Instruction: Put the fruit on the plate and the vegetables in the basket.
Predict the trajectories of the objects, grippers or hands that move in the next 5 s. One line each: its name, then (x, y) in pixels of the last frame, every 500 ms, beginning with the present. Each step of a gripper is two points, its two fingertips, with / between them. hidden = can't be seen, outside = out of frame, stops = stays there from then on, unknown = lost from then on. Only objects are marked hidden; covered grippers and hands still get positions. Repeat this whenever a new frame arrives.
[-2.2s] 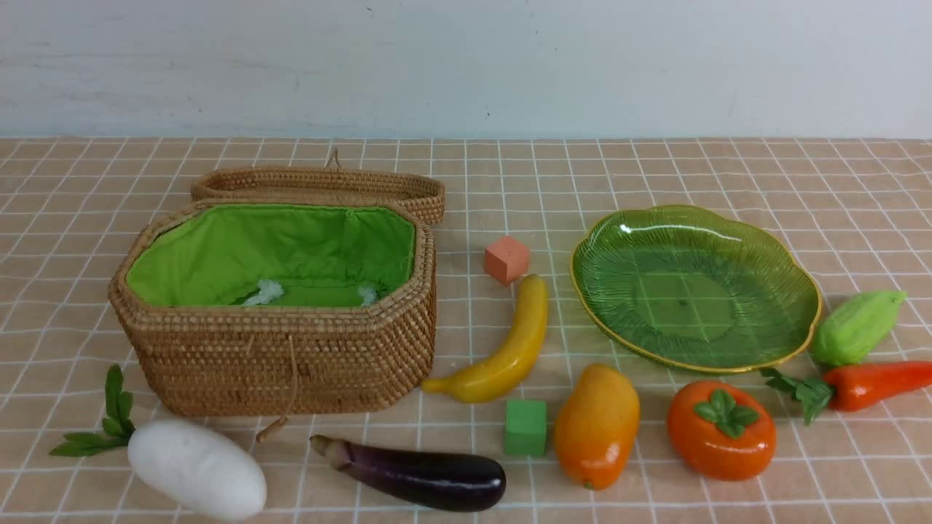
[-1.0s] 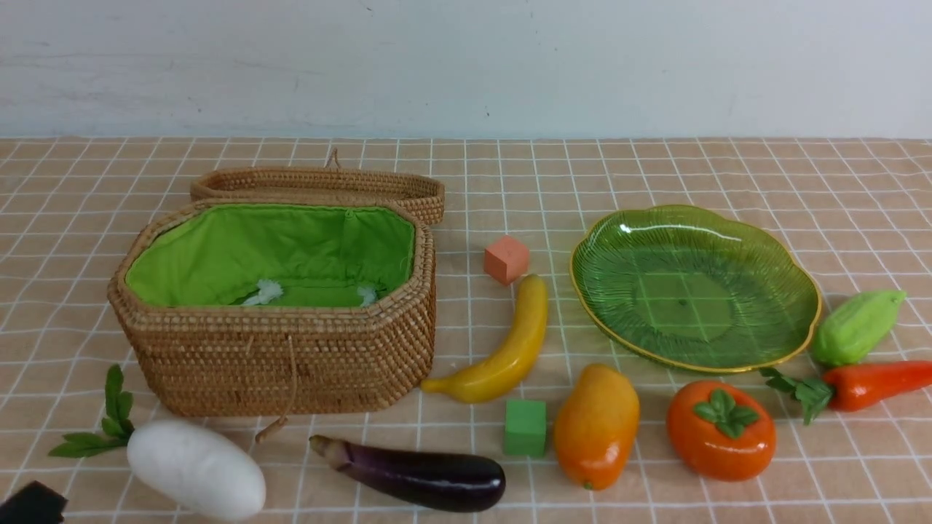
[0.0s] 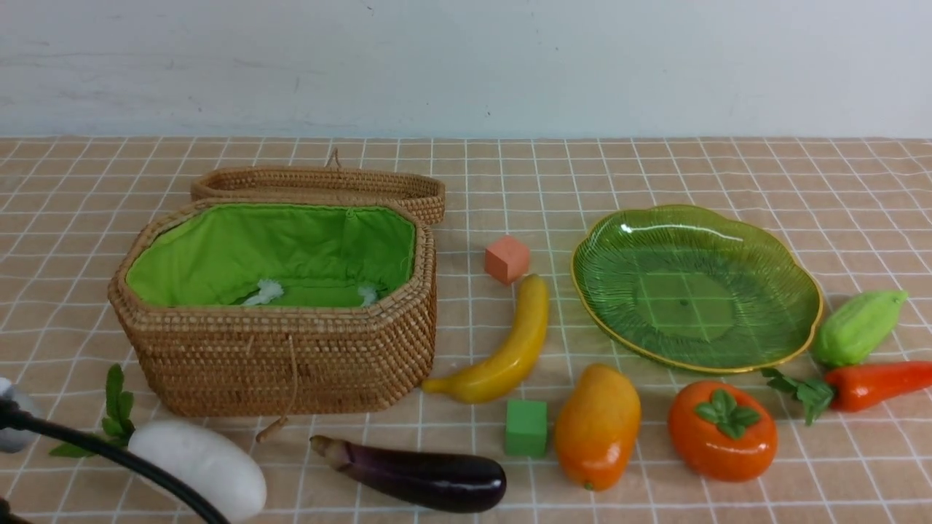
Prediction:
white radish: (181, 460) (181, 460) (181, 460) (164, 463) (142, 467) (185, 376) (271, 221) (323, 294) hidden hidden (323, 294)
purple eggplant: (418, 476) (418, 476) (418, 476) (418, 476) (418, 476) (418, 476) (418, 476) (418, 476) (418, 476) (406, 480) (365, 408)
robot's left gripper: outside (182, 522)/(183, 522) (243, 440)/(230, 515) (220, 461)/outside (205, 477)/outside (223, 154)/(258, 229) (307, 167)/(322, 234) (235, 237)/(287, 280) (429, 492)/(436, 519) (458, 445)/(465, 509) (462, 415)/(469, 474)

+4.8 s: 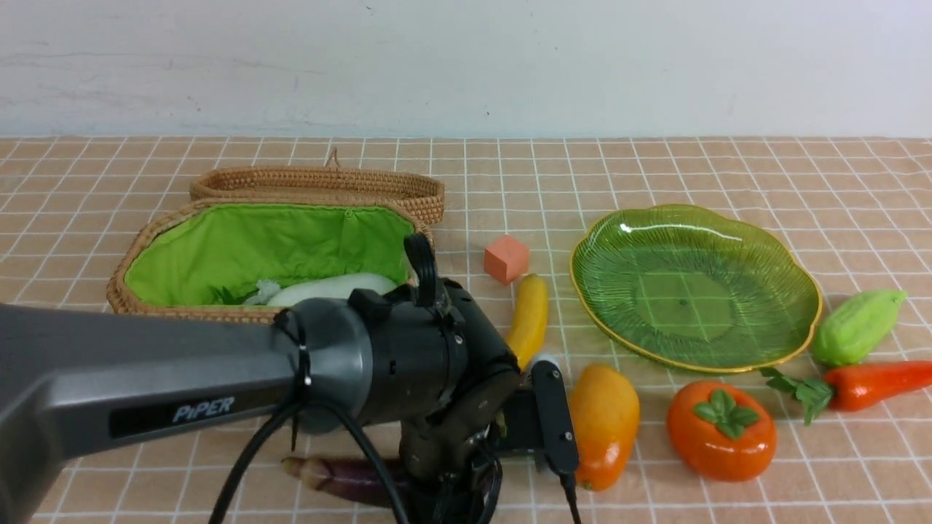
purple eggplant: (393, 483) (322, 296) hidden hidden hidden hidden hidden hidden hidden hidden hidden
yellow banana: (505, 351) (505, 351) (505, 351) (505, 351) (505, 351) (514, 307) (660, 289) (724, 303) (738, 309) stops
orange-yellow mango: (596, 426) (596, 426) (596, 426) (596, 426) (596, 426) (596, 426) (596, 426) (596, 426) (596, 426) (595, 412) (594, 377)
robot's left gripper: (441, 462)/(445, 514) (386, 209)/(398, 268) (332, 181)/(359, 257) (525, 295)/(546, 309) (501, 330)/(548, 365) (517, 304)/(547, 325) (698, 248)/(728, 271) (672, 248)/(730, 291) (584, 323)/(611, 341) (561, 399)/(625, 448) (568, 369)/(625, 413)

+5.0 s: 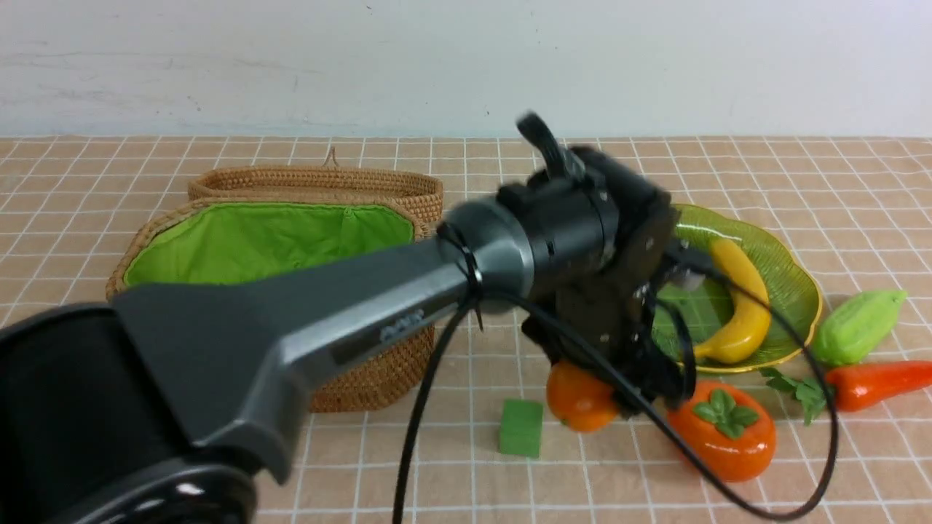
orange-yellow mango: (594, 377) (431, 156) (384, 211) (681, 272) (690, 270) stops
robot's left gripper: (568, 369)/(625, 413) (390, 133)/(451, 192) (364, 198)/(415, 249) (663, 260)/(713, 301) (647, 245)/(706, 287) (618, 161)/(651, 173) (316, 209)/(316, 209) outside outside stops
robot's right gripper: outside outside outside outside outside outside (863, 425)/(903, 412) (784, 420)/(822, 431) (716, 427)/(793, 457) (694, 434)/(752, 455) (688, 435)/(754, 455)

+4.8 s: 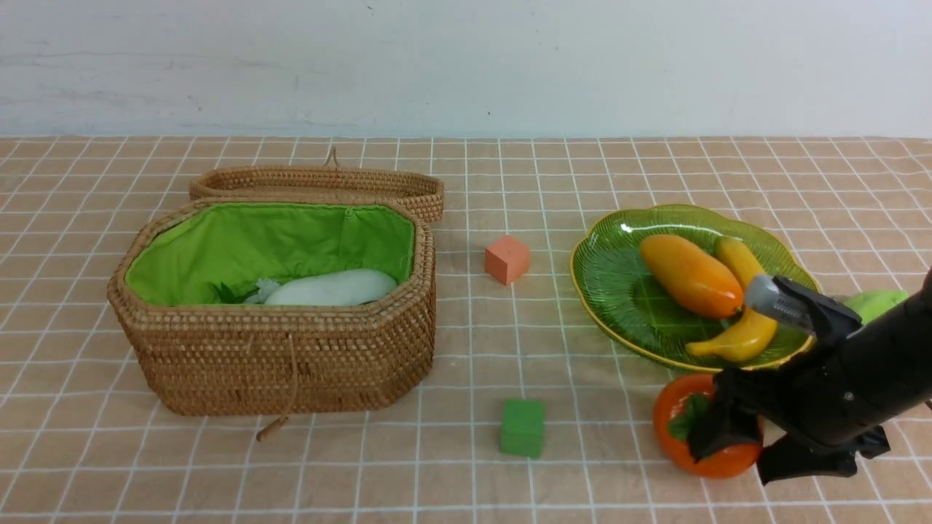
orange-yellow mango: (692, 275) (692, 275) (692, 275) (692, 275) (692, 275) (693, 274) (697, 273) (704, 271) stops
orange persimmon: (708, 425) (710, 416) (705, 409) (693, 407) (682, 394) (670, 356) (657, 307) (647, 274) (642, 255) (645, 271) (642, 279)
orange carrot: hidden hidden (862, 386) (862, 386) (862, 386) (862, 386) (862, 386) (862, 386) (863, 388) (834, 379) (673, 282)
robot's left gripper: outside outside outside outside outside (173, 515)/(173, 515) (170, 467)/(170, 467) (170, 466)/(170, 466) (170, 470)/(170, 470) (171, 480)/(171, 481) (173, 521)/(173, 522)
robot's right gripper: (690, 447)/(752, 468) (700, 409)/(766, 424) (689, 407)/(753, 426) (674, 401)/(725, 415) (670, 417)/(719, 431) (675, 277)/(722, 295) (664, 266)/(724, 279) (911, 305)/outside (896, 353)/outside (870, 380)/(916, 408) (887, 425)/(922, 442)

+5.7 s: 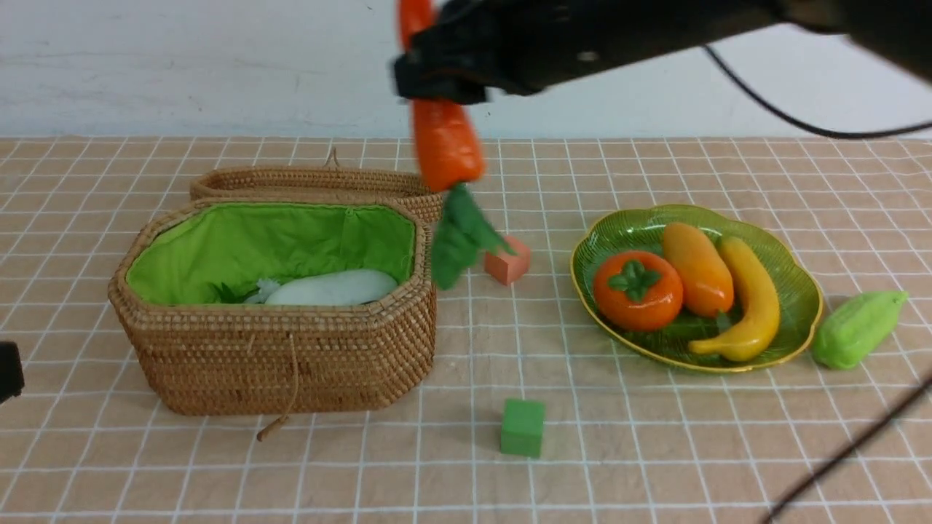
orange carrot: (447, 146) (293, 252) (277, 275) (262, 298) stops
green gourd: (858, 327) hidden hidden (858, 327) (865, 332) (826, 206) (386, 140) (310, 249) stops
robot's left gripper: (11, 365)/(12, 365) (2, 366)/(4, 367) (78, 345)/(80, 347) (118, 377)/(120, 379) (125, 385)/(127, 387) (125, 385)/(127, 388) (50, 373)/(52, 374) (38, 363)/(40, 364) (86, 423)/(87, 424) (115, 515)/(117, 517) outside
robot's right gripper: (412, 81)/(444, 76) (252, 212)/(300, 171) (600, 32)/(624, 19) (931, 284)/outside (838, 309)/(890, 342) (843, 219)/(895, 238) (253, 99)/(302, 69) (278, 159)/(336, 127) (760, 89)/(761, 89) outside outside

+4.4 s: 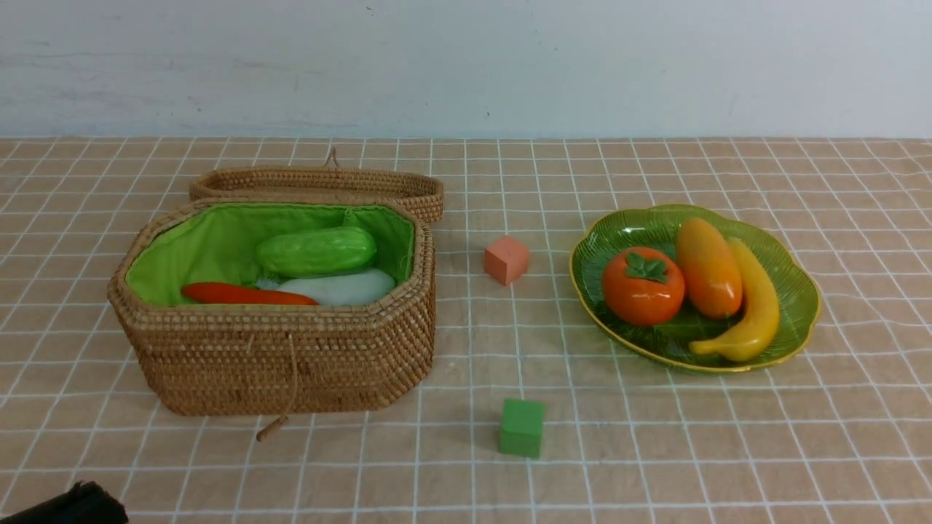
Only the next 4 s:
robot's left gripper: (105, 506)/(107, 508) outside outside outside outside (46, 498)/(46, 498) outside stops

